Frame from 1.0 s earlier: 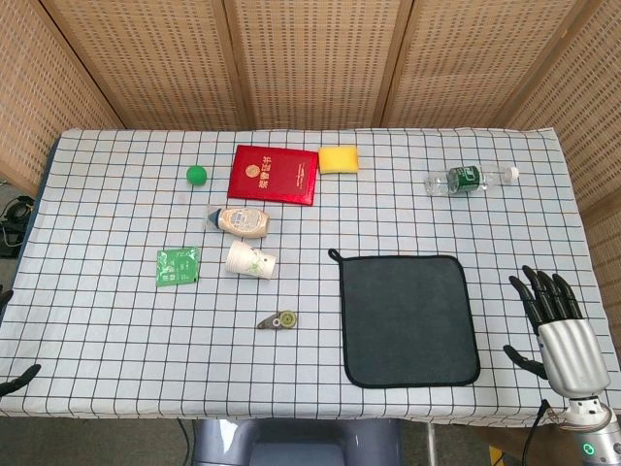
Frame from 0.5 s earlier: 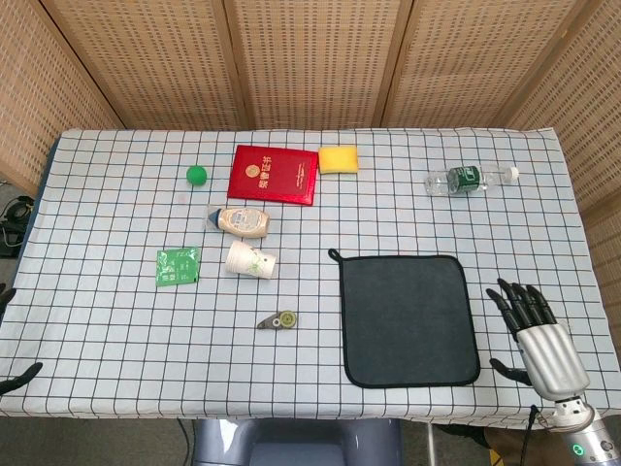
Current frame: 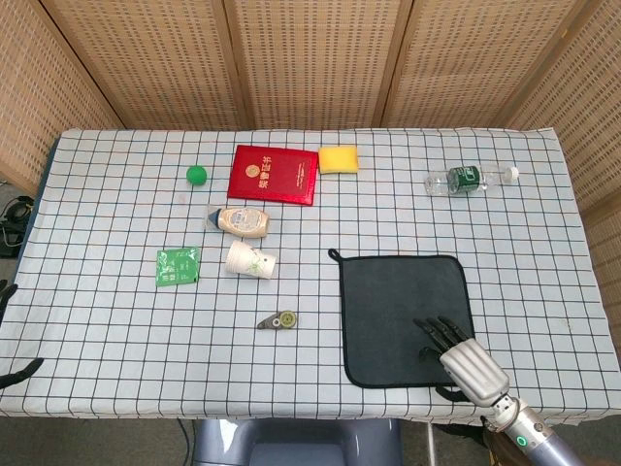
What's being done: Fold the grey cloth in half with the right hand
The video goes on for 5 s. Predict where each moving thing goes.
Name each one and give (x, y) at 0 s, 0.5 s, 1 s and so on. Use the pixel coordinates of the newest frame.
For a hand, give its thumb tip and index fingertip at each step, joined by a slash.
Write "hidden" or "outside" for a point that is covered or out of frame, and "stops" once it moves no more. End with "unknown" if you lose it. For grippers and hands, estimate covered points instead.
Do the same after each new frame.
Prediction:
grey cloth with yellow underside: (408, 321) (408, 321) (408, 321) (408, 321) (408, 317) (407, 308) (405, 298) (405, 290) (405, 288) stops
right robot hand: (437, 388)/(420, 355) (419, 393)/(404, 367) (420, 388)/(405, 365) (420, 382)/(407, 364) (415, 366)/(406, 350) (410, 337)/(404, 321) (405, 302)/(399, 286) (401, 279)/(396, 263) (397, 268)/(392, 253) (395, 259)/(391, 245) (397, 253)/(394, 239)

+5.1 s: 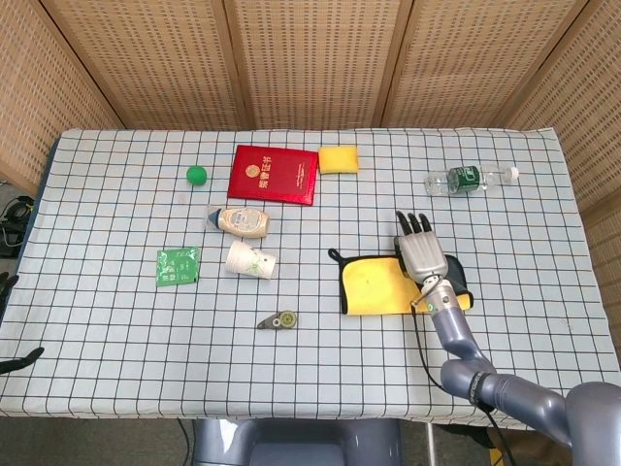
right robot hand: (397, 251)/(395, 238) (397, 253)/(393, 240) (400, 274)/(387, 215) (420, 294)/(408, 255) (435, 314)/(423, 289) (435, 310)/(423, 290) (434, 300)/(426, 283) (438, 275)/(436, 257) (450, 261)/(452, 245) (455, 274)/(456, 226) (454, 281)/(454, 219)

